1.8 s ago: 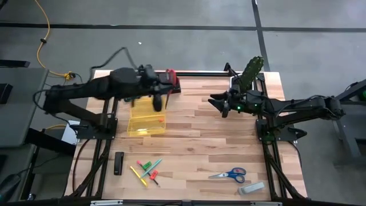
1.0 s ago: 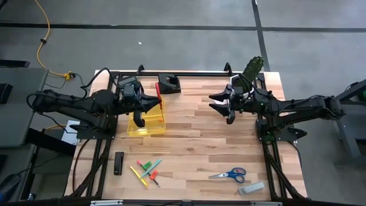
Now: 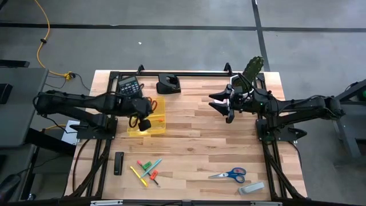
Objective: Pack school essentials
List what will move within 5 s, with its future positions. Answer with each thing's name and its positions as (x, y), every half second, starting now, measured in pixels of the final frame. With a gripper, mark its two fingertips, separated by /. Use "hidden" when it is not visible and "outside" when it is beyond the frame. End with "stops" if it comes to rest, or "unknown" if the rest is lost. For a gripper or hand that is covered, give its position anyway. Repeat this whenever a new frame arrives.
red-handled scissors: (149, 109) (149, 118) (149, 123) (149, 128) stops
robot's left gripper: (152, 112)/(152, 112) (153, 121)/(153, 121) (155, 127)/(155, 128) (157, 129)/(157, 131) (155, 128)/(156, 134) (159, 95)/(160, 101) (159, 99)/(159, 106) stops
robot's right gripper: (208, 104)/(209, 97) (208, 104)/(208, 97) (208, 105)/(208, 98) (208, 105)/(208, 98) (208, 105)/(208, 99) (208, 105)/(208, 99) (208, 105)/(208, 99) (208, 105)/(208, 98) (208, 106)/(208, 99) (220, 146)/(220, 139) (237, 170)/(240, 163)

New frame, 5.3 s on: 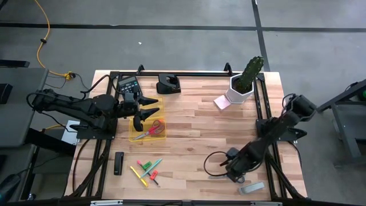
small pink eraser: hidden hidden hidden hidden hidden hidden hidden (198, 109) (191, 111) (183, 113) (180, 116)
robot's left gripper: (159, 101)/(159, 108) (158, 100)/(159, 107) (158, 99)/(159, 106) (158, 99)/(159, 106) (158, 99)/(159, 106) (158, 99)/(159, 106) (158, 99)/(159, 106) (158, 100)/(159, 107) (159, 103)/(159, 110) (170, 108)/(171, 115) (183, 112)/(184, 120)
robot's right gripper: (238, 173)/(243, 168) (235, 174)/(241, 169) (238, 171)/(241, 168) (237, 173)/(240, 170) (238, 172)/(240, 170) (239, 171)/(239, 171) (227, 147)/(227, 147) (202, 115)/(202, 115) (198, 108)/(198, 108) (187, 113)/(187, 113) (182, 116)/(182, 116)

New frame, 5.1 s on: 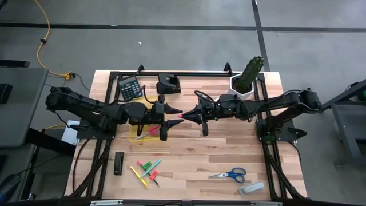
small pink eraser: (180, 116) (181, 116) (180, 115) (179, 115) (178, 115) (156, 103) (146, 99) hidden hidden hidden hidden
robot's left gripper: (183, 112)/(184, 120) (180, 111)/(180, 116) (181, 114)/(182, 118) (181, 114)/(182, 117) (180, 115)/(180, 115) (155, 102)/(155, 102) (143, 99)/(143, 99) (146, 109)/(146, 109) (146, 125)/(146, 125) (148, 125)/(149, 125) (146, 120)/(148, 124)
robot's right gripper: (182, 117)/(182, 117) (182, 116)/(182, 116) (182, 115)/(182, 115) (182, 116)/(182, 116) (182, 115)/(182, 115) (200, 104)/(200, 97) (208, 101)/(209, 93) stops

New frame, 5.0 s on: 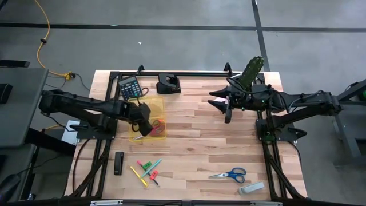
blue-handled scissors: (231, 175) (231, 175) (231, 175) (231, 175) (231, 175) (231, 175) (230, 174) (229, 173) (228, 171) (228, 171) (228, 168)
robot's left gripper: (146, 120)/(148, 124) (154, 98)/(154, 103) (145, 89)/(145, 95) (145, 89)/(145, 95) (145, 89)/(145, 96) (145, 88)/(145, 94) stops
robot's right gripper: (208, 101)/(209, 94) (208, 101)/(209, 94) (208, 101)/(209, 94) (206, 127)/(207, 122) (234, 173)/(236, 167) (239, 180)/(242, 175) (239, 178)/(242, 172) (238, 177)/(241, 172) (238, 173)/(241, 167) (238, 174)/(241, 168) (239, 171)/(241, 168)

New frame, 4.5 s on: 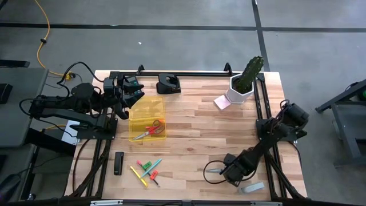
blue-handled scissors: (228, 171) (228, 168) (228, 165) (216, 153) (196, 132) (186, 119) (183, 114) (184, 114) (185, 115) (185, 116) (179, 114)
robot's left gripper: (144, 86)/(144, 92) (144, 86)/(144, 93) (144, 86)/(144, 93) (144, 86)/(144, 93) (145, 87)/(145, 93) (161, 94)/(162, 100) (180, 107)/(179, 114) (186, 108)/(186, 115) (186, 109)/(186, 116) stops
robot's right gripper: (238, 174)/(241, 168) (239, 171)/(241, 168) (240, 169)/(241, 169) (227, 162)/(227, 161) (193, 130)/(193, 129) (187, 122)/(187, 121) (182, 120)/(182, 120) (182, 121)/(182, 120) (183, 122)/(183, 121) (183, 124)/(183, 123) (183, 125)/(183, 122)

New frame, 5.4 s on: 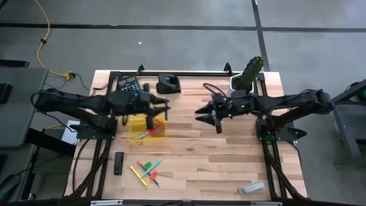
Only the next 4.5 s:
blue-handled scissors: (166, 110) (147, 103) (146, 104) hidden hidden (145, 130) stops
robot's left gripper: (169, 101)/(169, 106) (148, 95)/(149, 98) (149, 96)/(150, 100) (144, 117)/(146, 121) (146, 126)/(146, 130) (148, 126)/(148, 130) (146, 128)/(145, 133) (146, 125)/(145, 133) (158, 105)/(159, 114) (148, 97)/(148, 105)
robot's right gripper: (195, 120)/(195, 115) (202, 104)/(202, 98) stops

